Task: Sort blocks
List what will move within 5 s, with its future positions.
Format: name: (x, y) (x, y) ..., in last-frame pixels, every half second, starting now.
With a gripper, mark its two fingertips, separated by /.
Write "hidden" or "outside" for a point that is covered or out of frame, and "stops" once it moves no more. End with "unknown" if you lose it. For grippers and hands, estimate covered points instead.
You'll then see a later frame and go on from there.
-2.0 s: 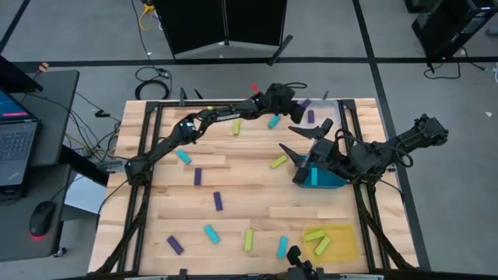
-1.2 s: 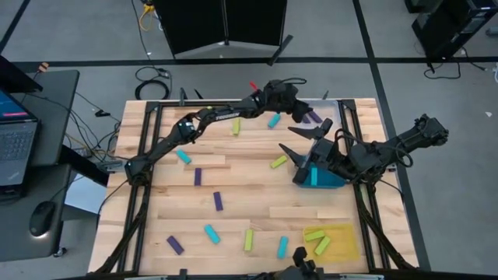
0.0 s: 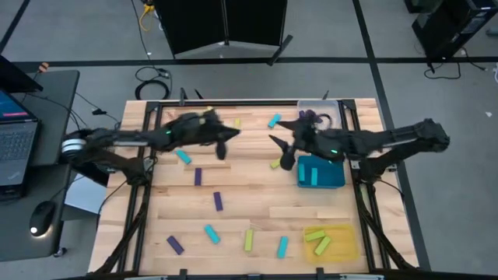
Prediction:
lime green block: (279, 162) hidden hidden hidden hidden (279, 179) (315, 234) (329, 252) (333, 254) stops
robot's left gripper: (238, 131)/(239, 131) (218, 142)/(218, 143) (218, 145)/(218, 145) (218, 145)/(218, 145) (218, 145)/(218, 146) (218, 146)/(218, 146) (218, 144)/(218, 145) (218, 143)/(218, 144) (218, 152)/(219, 154) (208, 168)/(211, 171) (191, 168)/(196, 172)
robot's right gripper: (268, 137)/(275, 125) (269, 157)/(271, 145) (277, 172)/(275, 159) (278, 170)/(276, 160) (277, 169)/(276, 164) (275, 178)/(274, 172) (314, 233)/(314, 227) (325, 247)/(328, 234) (288, 203)/(290, 189) (269, 166)/(274, 152) (258, 161)/(263, 148)

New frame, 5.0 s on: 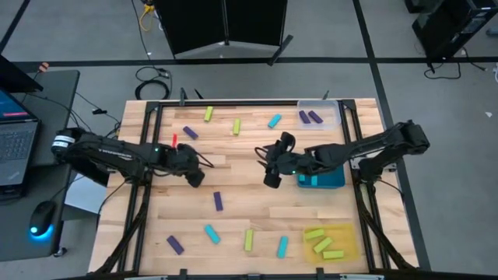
purple block: hidden hidden hidden hidden hidden (270, 130) (292, 118) (305, 106) (308, 111) (311, 118) (311, 118)
robot's left gripper: (191, 168)/(196, 172) (193, 175)/(201, 179) (193, 179)/(205, 185) (193, 179)/(199, 182) (208, 176)/(211, 179) (248, 142)/(251, 145) (294, 120)/(296, 122) (307, 110)/(310, 111) (305, 107)/(312, 111) (303, 99)/(308, 104) (271, 103)/(271, 104)
robot's right gripper: (258, 161)/(263, 148) (253, 157)/(258, 143) (252, 158)/(257, 144) (250, 157)/(255, 143) (251, 155)/(255, 141) (272, 143)/(277, 126) (275, 147)/(279, 129) (272, 151)/(276, 133) (272, 151)/(276, 133) (272, 150)/(276, 133) (275, 146)/(280, 129)

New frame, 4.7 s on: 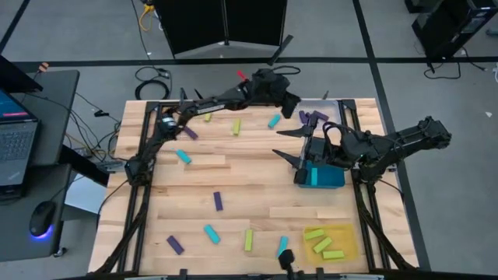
robot's left gripper: (298, 98)/(299, 99) (248, 114)/(249, 115) (216, 143)/(216, 144) (214, 156)/(214, 157) stops
robot's right gripper: (273, 150)/(277, 132) (268, 137)/(275, 122) (252, 133)/(260, 123) (245, 134)/(253, 128) (231, 131)/(240, 125) (230, 126)/(243, 120) (232, 129)/(243, 124) (231, 137)/(240, 127) (222, 127)/(234, 120) (227, 123)/(240, 117) (232, 128)/(245, 122)

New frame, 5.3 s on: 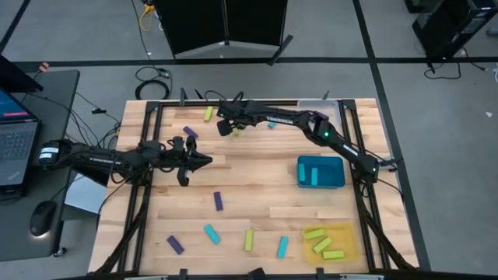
robot's left gripper: (213, 159)/(213, 161) (213, 160)/(212, 162) (212, 162)/(211, 164) (211, 165)/(210, 166) (210, 159)/(210, 160) (217, 130)/(219, 131) (236, 124)/(242, 129) (230, 124)/(241, 131) (231, 117)/(243, 126) (216, 110)/(227, 118) (208, 116)/(217, 124)
robot's right gripper: (230, 127)/(243, 122) (226, 132)/(238, 128) (225, 133)/(236, 130) (215, 128)/(223, 119) (246, 120)/(246, 108) (251, 76)/(256, 63) (278, 78)/(284, 63) (284, 99)/(289, 83) (279, 107)/(283, 92) (273, 98)/(279, 89) (265, 112)/(275, 108)

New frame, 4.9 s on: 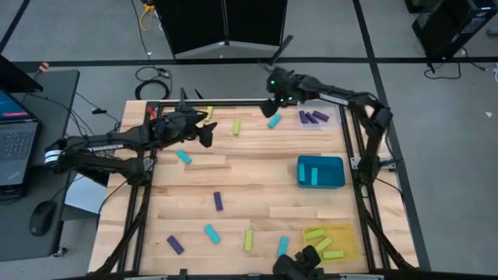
robot's left gripper: (207, 116)/(217, 123) (212, 118)/(220, 128) (215, 119)/(222, 130) (214, 120)/(220, 132) (213, 122)/(218, 135) stops
robot's right gripper: (268, 108)/(277, 103) (266, 113)/(279, 111) (265, 116)/(279, 118) (263, 118)/(280, 121) (265, 119)/(281, 123) (261, 111)/(275, 118) (264, 114)/(276, 121) stops

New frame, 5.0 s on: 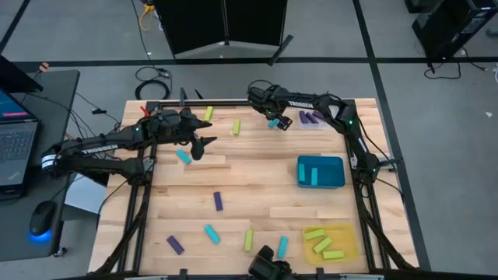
robot's left gripper: (212, 125)/(217, 137) (212, 125)/(217, 138) (212, 125)/(217, 138) (212, 125)/(217, 138) (212, 125)/(217, 138) (212, 126)/(217, 138) (210, 124)/(215, 137) (209, 130)/(215, 142) (217, 153)/(219, 166) (215, 190)/(208, 204) (223, 195)/(214, 206)
robot's right gripper: (265, 114)/(278, 124) (266, 117)/(277, 126) (268, 119)/(276, 125) (271, 119)/(274, 122) (273, 124)/(276, 127) (275, 121)/(279, 123) (298, 146)/(304, 147) (315, 172)/(323, 173) (296, 167)/(309, 162) (268, 169)/(277, 158) (264, 180)/(272, 168)

